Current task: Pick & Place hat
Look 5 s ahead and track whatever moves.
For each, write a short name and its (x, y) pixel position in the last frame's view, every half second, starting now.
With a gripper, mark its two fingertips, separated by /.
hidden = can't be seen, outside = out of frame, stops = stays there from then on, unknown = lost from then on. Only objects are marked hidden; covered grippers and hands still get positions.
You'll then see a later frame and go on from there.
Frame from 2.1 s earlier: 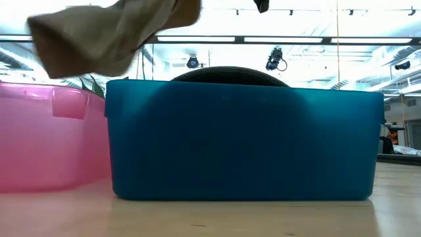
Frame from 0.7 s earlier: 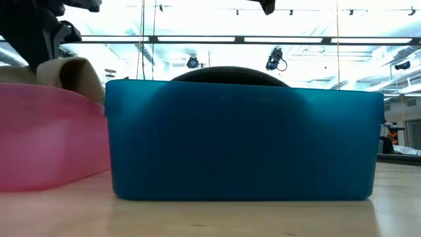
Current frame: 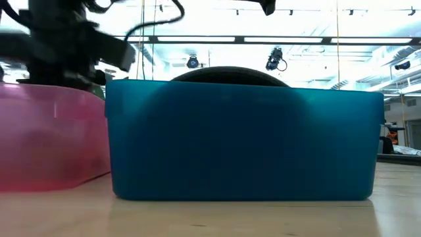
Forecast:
beige baseball cap: hidden hidden hidden hidden hidden hidden hidden hidden hidden (209, 13) (202, 4)
robot's left gripper: (76, 138)/(74, 139) (87, 141)/(84, 142) (88, 139)/(77, 143) (84, 132)/(70, 134) (95, 115)/(83, 114) (97, 111)/(86, 110) (100, 111)/(90, 110) (100, 111)/(91, 110) (100, 110)/(90, 110) (116, 97)/(109, 99) (153, 8)/(149, 8)
robot's right gripper: outside outside outside (220, 3)/(226, 15) (223, 30)/(229, 37) (237, 81)/(245, 82) (244, 112)/(250, 110) (233, 131)/(238, 126) (239, 130)/(239, 130) (222, 37)/(222, 37) outside

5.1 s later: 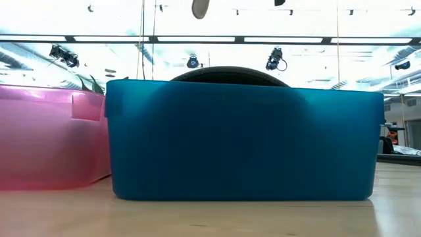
beige baseball cap: (200, 1) (184, 1) (187, 4) (186, 4) (185, 3) (186, 3) (180, 3) (151, 9) (103, 27) (73, 44) (67, 63)
robot's left gripper: outside outside outside outside outside outside outside outside outside (51, 31)/(51, 31) (26, 52)/(26, 52)

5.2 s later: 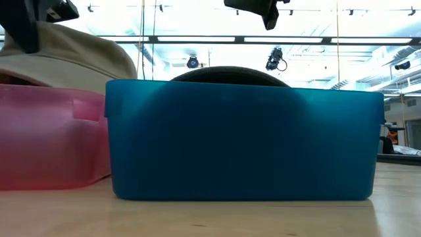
beige baseball cap: (64, 71) (62, 88) (62, 101) (64, 112) (64, 115) (64, 112) (66, 99) (67, 100) (64, 102) stops
robot's left gripper: (41, 55)/(41, 55) (33, 76)/(33, 76) (46, 101)/(46, 101) (44, 109)/(44, 109) (58, 109)/(52, 109) (49, 110)/(34, 107) (59, 85)/(42, 77) (112, 67)/(103, 66) (134, 85)/(132, 86) (114, 130)/(110, 131) (143, 99)/(142, 97)

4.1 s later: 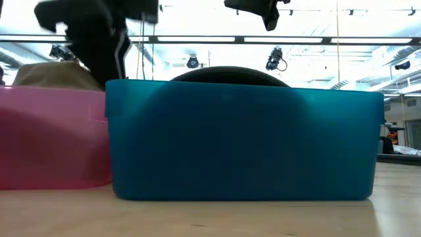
robot's left gripper: (126, 96)/(124, 97) (118, 124)/(116, 125) (146, 94)/(144, 91) (140, 81)/(134, 77) (152, 75)/(148, 73) (204, 51)/(198, 42) (217, 53)/(214, 44) (220, 46)/(219, 38) (204, 13)/(202, 3) (164, 11)/outside (116, 20)/(105, 9)

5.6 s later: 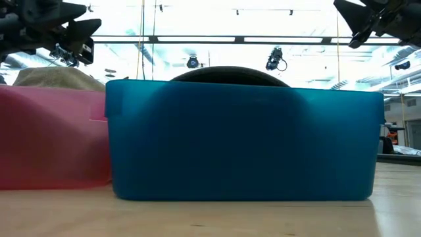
robot's left gripper: (98, 19)/(84, 8) (94, 25)/(81, 14) (95, 47)/(82, 39) (91, 50)/(76, 42) (89, 50)/(74, 40) (90, 47)/(75, 37) stops
robot's right gripper: outside outside (332, 8)/(323, 19) (325, 57)/(318, 60) (323, 66)/(318, 69) (339, 53)/(326, 59) (358, 75)/(339, 80) (355, 68)/(339, 80) stops

